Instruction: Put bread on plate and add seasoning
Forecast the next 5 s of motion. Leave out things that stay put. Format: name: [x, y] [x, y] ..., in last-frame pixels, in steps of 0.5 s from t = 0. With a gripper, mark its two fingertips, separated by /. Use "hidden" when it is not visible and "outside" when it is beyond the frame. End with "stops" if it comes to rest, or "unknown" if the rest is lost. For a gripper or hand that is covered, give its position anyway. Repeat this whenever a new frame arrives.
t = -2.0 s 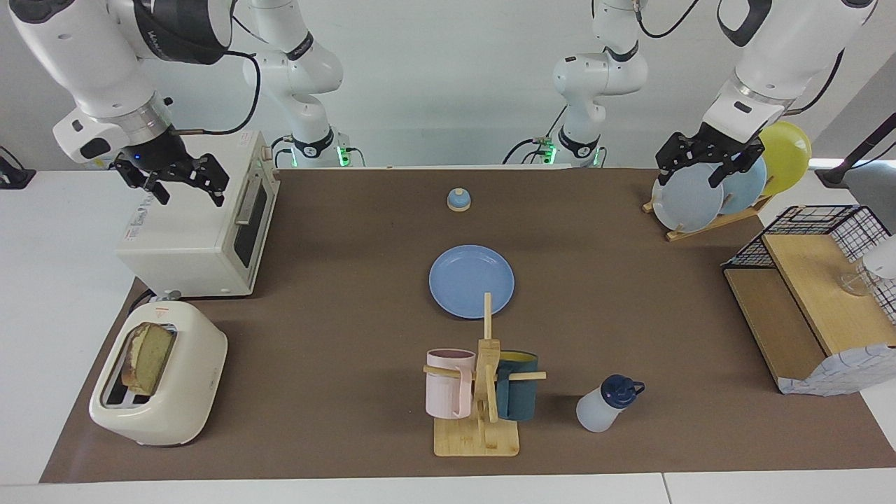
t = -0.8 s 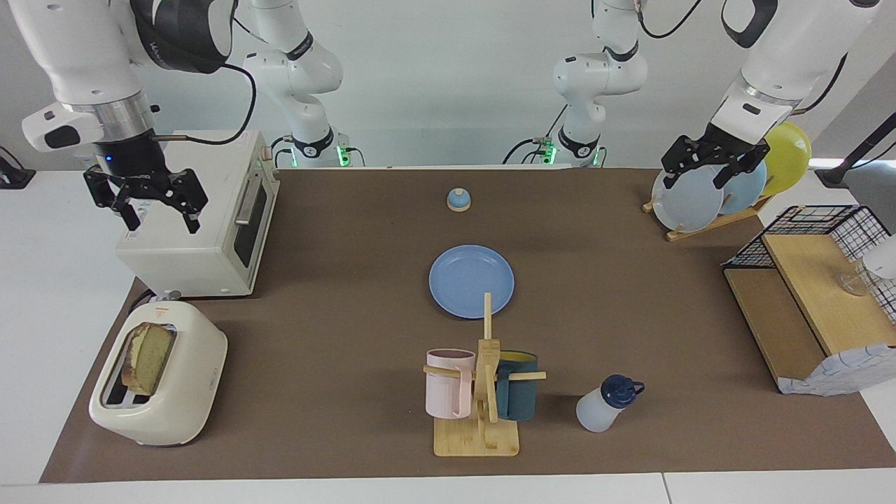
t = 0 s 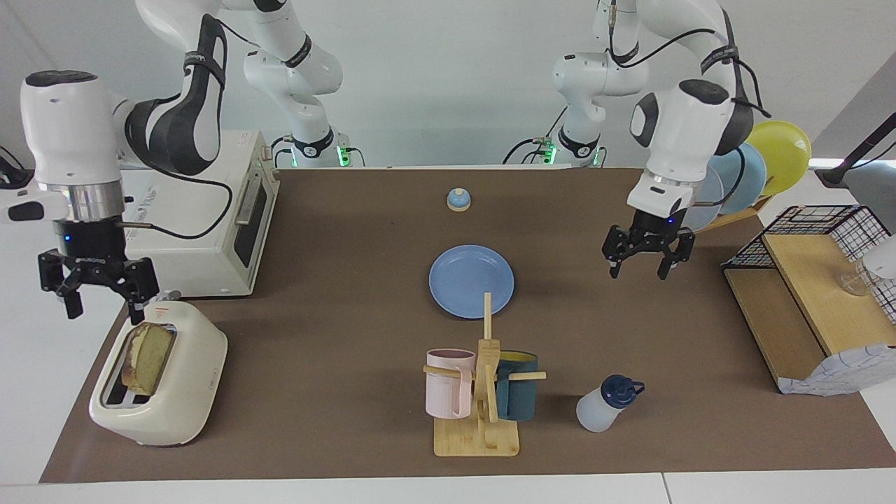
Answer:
slice of bread: [146, 361] [146, 361] [145, 358] [138, 339] [210, 290] [344, 265] [450, 267] [486, 274] [483, 275] [474, 279] [471, 279]
seasoning bottle with blue cap: [606, 403] [606, 403] [606, 403] [606, 403] [606, 403] [606, 403] [607, 404] [609, 406] [610, 405] [620, 394] [636, 360]
robot's left gripper: [620, 274]/[665, 275] [570, 333]/[611, 333] [568, 365]/[609, 361] [570, 381]/[612, 376] [580, 392]/[624, 388] [588, 400]/[632, 395] [578, 410]/[622, 405] [596, 420]/[622, 418] [599, 421]/[620, 418] [608, 410]/[629, 406] [623, 373]/[647, 374]
robot's right gripper: [78, 316]/[137, 322] [105, 341]/[156, 346] [123, 353]/[148, 354] [124, 334]/[130, 334] [183, 268]/[189, 267] [333, 254]/[337, 253] [453, 256]/[457, 255] [481, 265]/[484, 264] [476, 268]/[479, 268] [450, 278]/[453, 277] [439, 276]/[456, 275]

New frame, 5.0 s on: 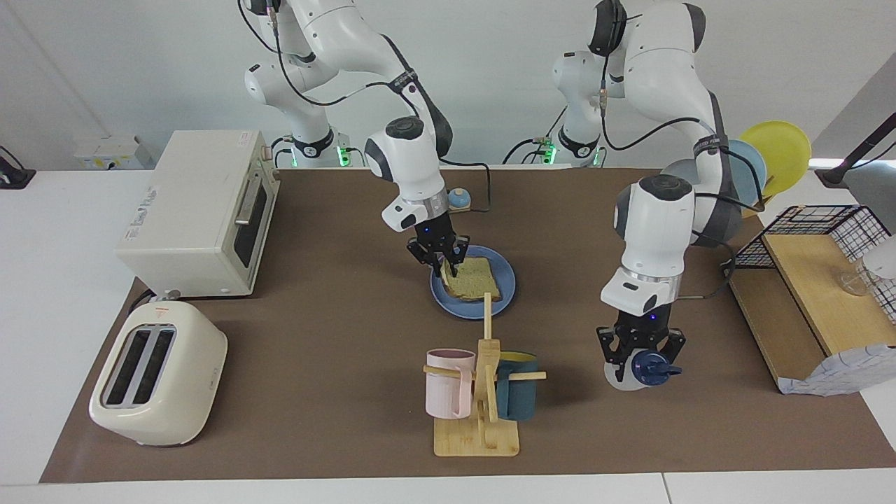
seasoning bottle with blue cap: [637, 368] [626, 289] [625, 211] [596, 176] [584, 170] [578, 166] stops
robot's left gripper: [623, 379]/[647, 379] [612, 289]/[636, 297] [616, 211]/[637, 223] [589, 180]/[603, 193] [577, 172]/[586, 187] [572, 169]/[579, 184] stops
robot's right gripper: [441, 276]/[455, 276] [421, 274]/[458, 275] [421, 267]/[460, 265] [433, 232]/[473, 232] [463, 174]/[501, 168] [521, 140]/[551, 131] [529, 140]/[554, 133] [539, 137]/[548, 134] [543, 136]/[544, 135] [538, 141]/[549, 137] [537, 150]/[554, 146]

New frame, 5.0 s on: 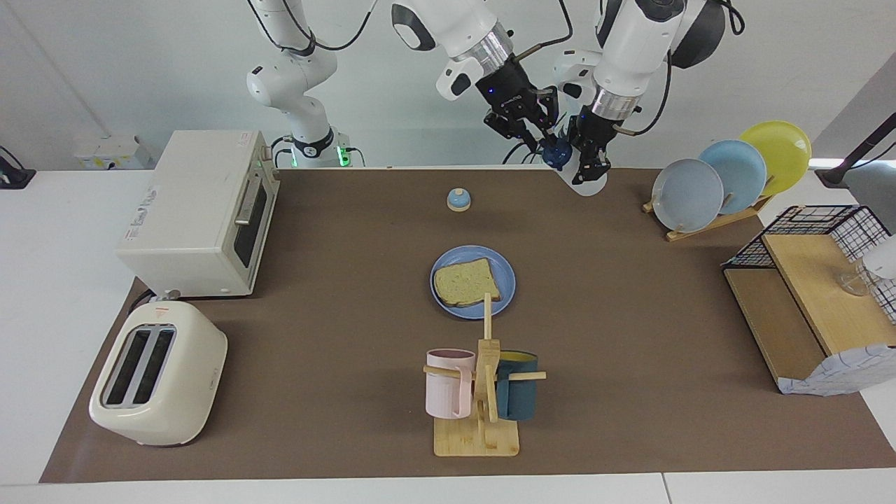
seasoning bottle with blue cap: [577, 165] [577, 165] [577, 165] [577, 165] [577, 163] [577, 162] [574, 162] [571, 162] [568, 169] [565, 177] [544, 217]
robot's left gripper: [571, 169]/[578, 184] [571, 169]/[578, 184] [570, 169]/[578, 183] [570, 168]/[578, 183] [571, 168]/[579, 182] [572, 167]/[580, 181] [570, 167]/[578, 181] [566, 166]/[573, 181] [568, 168]/[575, 182] [567, 179]/[576, 192] [550, 219]/[558, 231]
robot's right gripper: [537, 150]/[555, 145] [543, 150]/[548, 149] [542, 149]/[548, 148] [542, 149]/[547, 148] [544, 148]/[548, 148] [544, 148]/[546, 148] [538, 149]/[540, 149] [531, 148]/[534, 148] [471, 166]/[503, 163] [332, 197]/[376, 198] [254, 176]/[301, 182]

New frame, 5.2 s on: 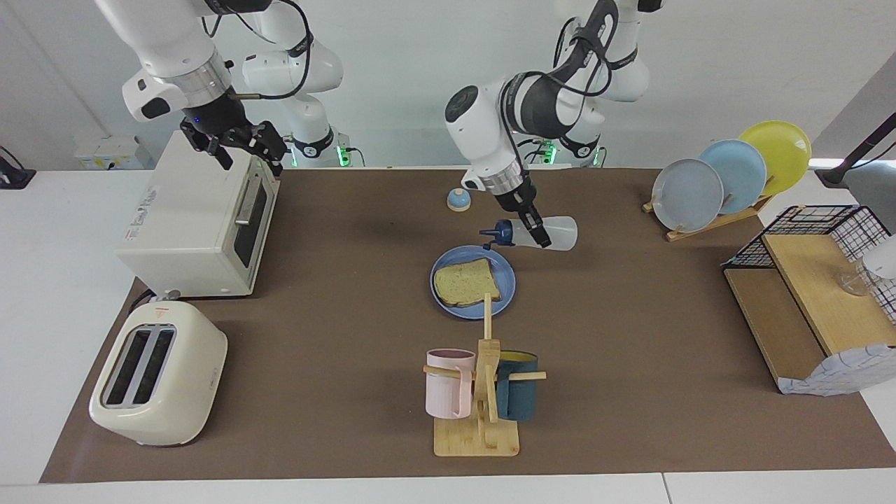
seasoning bottle with blue cap: [536, 232] [527, 259] [539, 258] [542, 268] [515, 260] [529, 267] [543, 279] [510, 268] [514, 269] [514, 270] [530, 248]
robot's left gripper: [543, 235]/[549, 246] [537, 262]/[540, 273] [555, 258]/[557, 269] [557, 269]/[554, 280] [531, 263]/[525, 273] [549, 272]/[545, 282] [562, 283]/[558, 293] [521, 268]/[514, 277] [558, 285]/[555, 295] [528, 272]/[523, 282] [539, 251]/[543, 258]
robot's right gripper: [231, 167]/[278, 173] [211, 170]/[259, 178] [208, 166]/[256, 173] [189, 178]/[237, 186] [165, 181]/[211, 187] [174, 182]/[222, 186] stops

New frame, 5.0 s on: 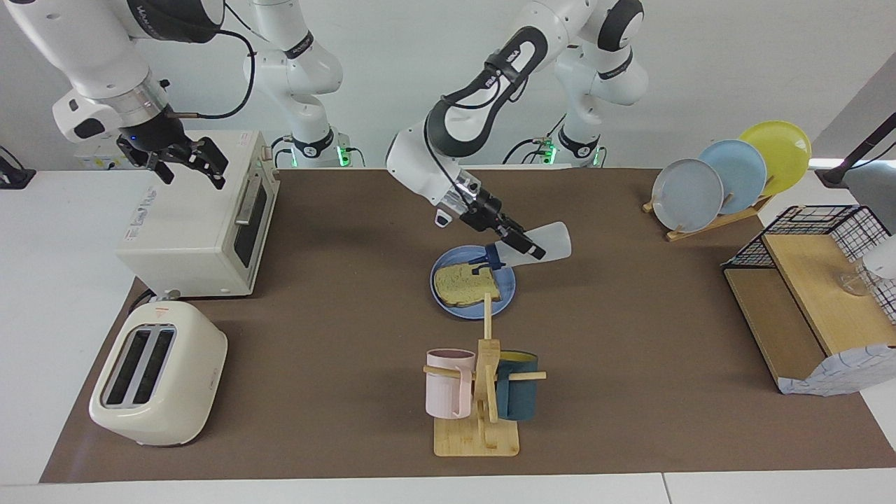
seasoning bottle with blue cap: [531, 246] [563, 278] [593, 310] [599, 342] [615, 377] [617, 395] stops
robot's left gripper: [540, 251]/[545, 258] [562, 279]/[580, 285] [580, 321]/[602, 326] [588, 353]/[610, 357] [606, 389]/[628, 393] [606, 406]/[629, 411] [604, 407]/[626, 411] [603, 406]/[625, 410] [594, 396]/[640, 405] [597, 378]/[641, 386] [575, 325]/[618, 333]

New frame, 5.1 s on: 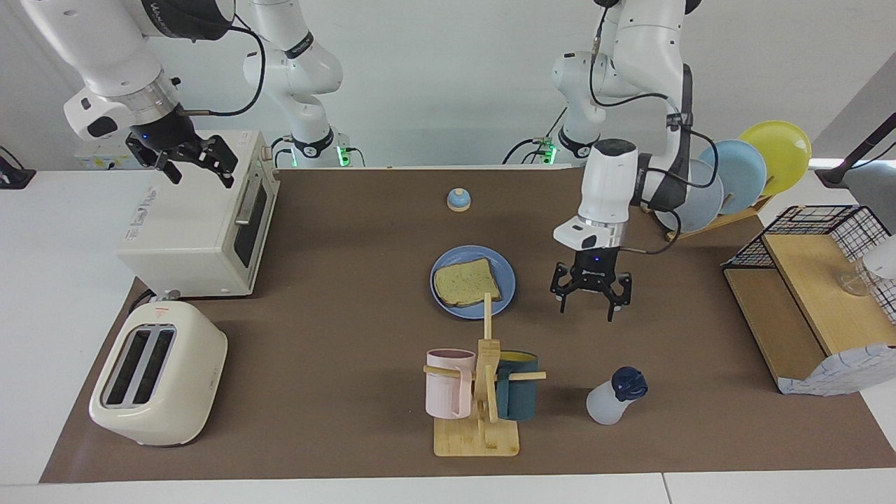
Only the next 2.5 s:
robot's left gripper: [567, 313]/[610, 320] [565, 264]/[612, 267] [606, 228]/[657, 231] [620, 216]/[672, 218] [666, 180]/[715, 178] [657, 180]/[705, 178]

